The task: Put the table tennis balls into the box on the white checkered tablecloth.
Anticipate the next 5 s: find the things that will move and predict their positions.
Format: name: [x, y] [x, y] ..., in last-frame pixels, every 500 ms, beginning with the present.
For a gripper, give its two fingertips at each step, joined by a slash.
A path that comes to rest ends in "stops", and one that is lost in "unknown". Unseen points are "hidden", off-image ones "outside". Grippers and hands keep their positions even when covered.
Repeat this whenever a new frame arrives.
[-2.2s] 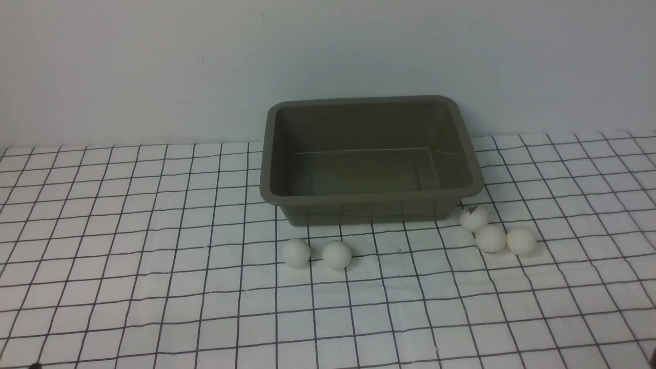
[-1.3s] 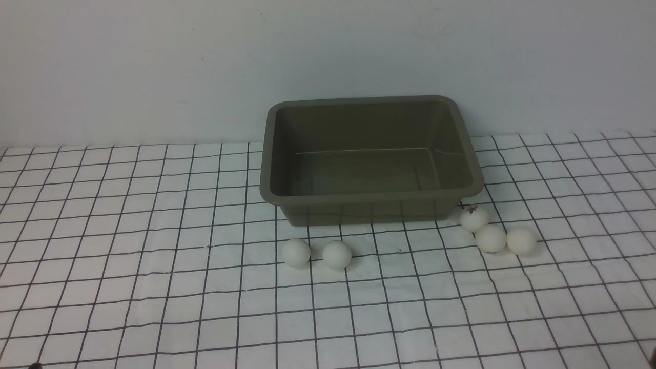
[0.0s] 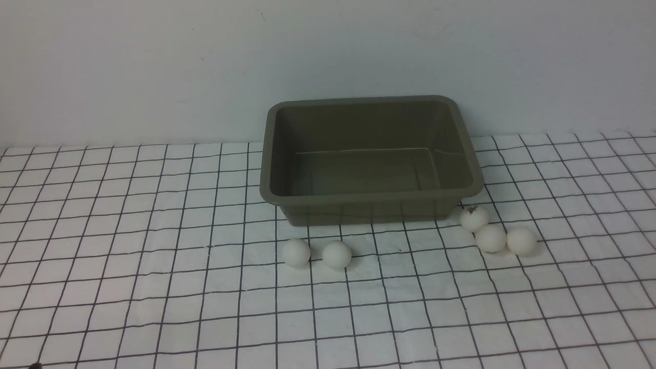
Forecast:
robot's left gripper: outside outside outside outside/[21, 325] outside/[5, 307] outside [40, 254]/[93, 271] [65, 238]/[114, 256] [53, 225]/[104, 242] [52, 224]/[103, 243] [59, 232]/[108, 251]
robot's right gripper: outside outside outside outside outside outside [596, 333]/[644, 291] [572, 245]/[614, 214] [568, 219]/[605, 191] [532, 235]/[565, 216] [513, 230]/[543, 216]

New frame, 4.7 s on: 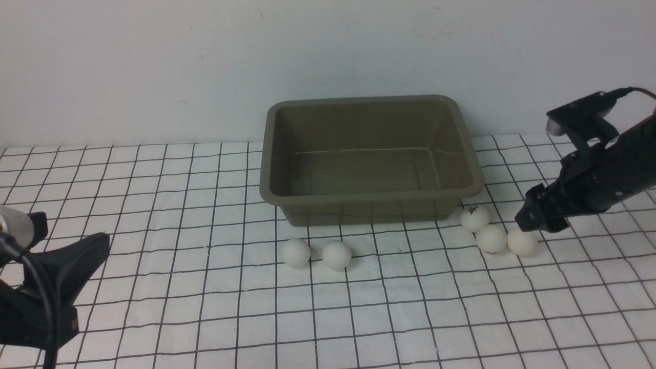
white table tennis ball: [522, 241] [522, 241] hidden hidden hidden [440, 149] hidden hidden hidden hidden hidden
white table tennis ball: [491, 238] [490, 238] [488, 238] [488, 239] [490, 238] [491, 238] [491, 238] [491, 238] [491, 238] [492, 238] [500, 219]
robot's left gripper: [52, 224]/[103, 243] [59, 232]/[108, 251] [59, 232]/[108, 251] [59, 232]/[108, 251] [59, 232]/[108, 251] [64, 238]/[113, 259] stops
robot's right gripper: [522, 224]/[554, 208] [512, 233]/[541, 220] [509, 242]/[538, 229] [511, 238]/[531, 230] [448, 125]/[467, 117] [423, 148]/[446, 136] [524, 136]/[549, 116] [509, 198]/[531, 184] [484, 231]/[505, 216] [478, 247]/[498, 234] [502, 236]/[517, 224]

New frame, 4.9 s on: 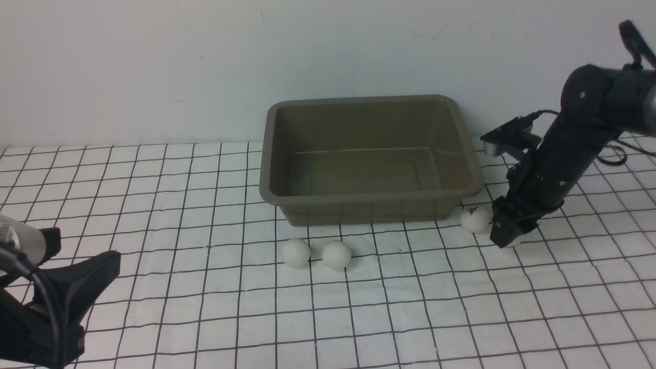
white table tennis ball: [507, 233] [454, 134] [422, 173] [386, 156] [382, 152] [384, 152] [391, 151] [392, 150] [382, 151] stops
white table tennis ball with logo: [475, 218] [475, 218] [475, 218] [474, 218] [474, 218] [474, 218] [475, 218] hidden hidden hidden [422, 146]
robot's left gripper: [66, 241]/[114, 261] [66, 241]/[114, 262] [69, 246]/[117, 267] [70, 246]/[117, 267] [69, 246]/[116, 268] [67, 247]/[115, 269] [71, 252]/[118, 274] stops
robot's right gripper: [490, 244]/[505, 233] [456, 130]/[473, 122] [414, 137]/[435, 126] [517, 73]/[540, 56] [538, 138]/[557, 123] [495, 198]/[511, 184] [467, 213]/[485, 196] [463, 225]/[480, 210] [482, 223]/[493, 211] [494, 147]/[506, 141] [416, 136]/[430, 124]

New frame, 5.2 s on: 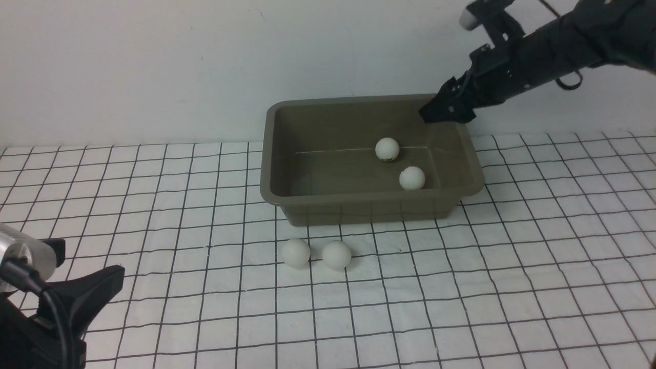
white table tennis ball with logo: [412, 178] [386, 166] [368, 167] [355, 171] [352, 174] [354, 178] [358, 180] stops
white table tennis ball: [296, 253] [296, 253] [296, 253] [296, 253] [296, 253] [296, 253] [320, 229] [319, 170] [302, 140] [302, 169] [300, 171]
white table tennis ball: [336, 255] [336, 255] [336, 255] [336, 255] [336, 255] [336, 255] [347, 256] [357, 254] [353, 249] stops
robot's left gripper: [70, 253]/[117, 276] [121, 270]/[159, 285] [193, 213]/[218, 230] [262, 231]/[286, 244] [277, 238]/[300, 249] [288, 249]/[305, 258] [331, 218]/[344, 231] [297, 131]/[313, 147] [282, 114]/[310, 132] [315, 103]/[335, 117] [247, 188]/[264, 195]
robot's right gripper: [422, 117]/[442, 101] [526, 38]/[549, 18] [498, 11]/outside [497, 11]/outside [497, 11]/outside [497, 11]/outside [497, 11]/outside [497, 11]/outside [496, 10]/outside stops

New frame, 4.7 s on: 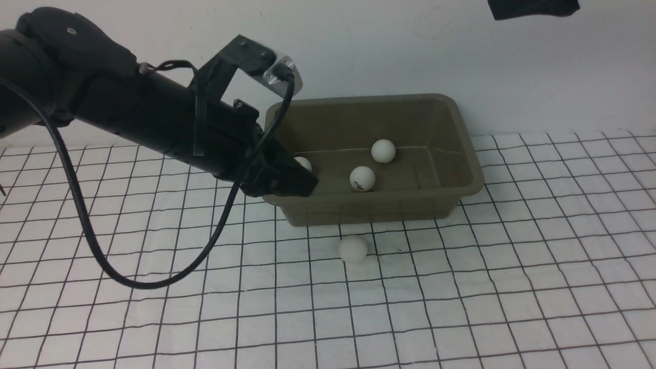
white table tennis ball: [299, 169] [301, 173] hidden hidden [306, 184] [306, 181] stops
white table tennis ball: [353, 249] [353, 249] hidden hidden hidden hidden hidden hidden hidden hidden [351, 227]
robot's left gripper: [305, 177]/[317, 189] [267, 218]/[286, 226] [324, 249]/[344, 262] [358, 246]/[381, 260] [350, 254]/[382, 265] [359, 258]/[392, 266] [355, 267]/[387, 276] [330, 234]/[362, 240] [324, 233]/[356, 239] [332, 235]/[362, 241] [340, 241]/[361, 245]

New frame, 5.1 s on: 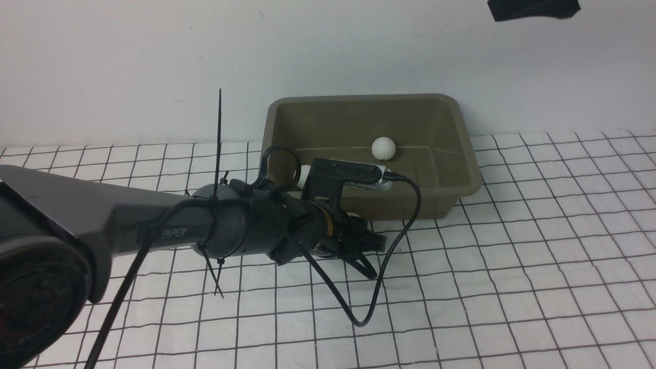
white table tennis ball with logo: [362, 177] [362, 176] hidden [361, 176] [364, 176] [380, 174] [406, 170] [414, 164] [427, 168] stops
white table tennis ball: [351, 227] [351, 230] [362, 208] [340, 138] [322, 131] [337, 190] [336, 187] [342, 181] stops
robot's left gripper: [341, 240]/[362, 244] [342, 243]/[364, 249] [372, 221]/[395, 229] [311, 130]/[333, 136] [315, 118]/[348, 132] [249, 53]/[290, 70] [218, 35]/[262, 54] [218, 35]/[262, 54] [218, 35]/[262, 54] [218, 35]/[262, 54] [226, 32]/[270, 51]
robot's right gripper: [493, 7]/outside [493, 7]/outside [491, 5]/outside [489, 3]/outside outside outside outside outside [633, 252]/outside outside outside

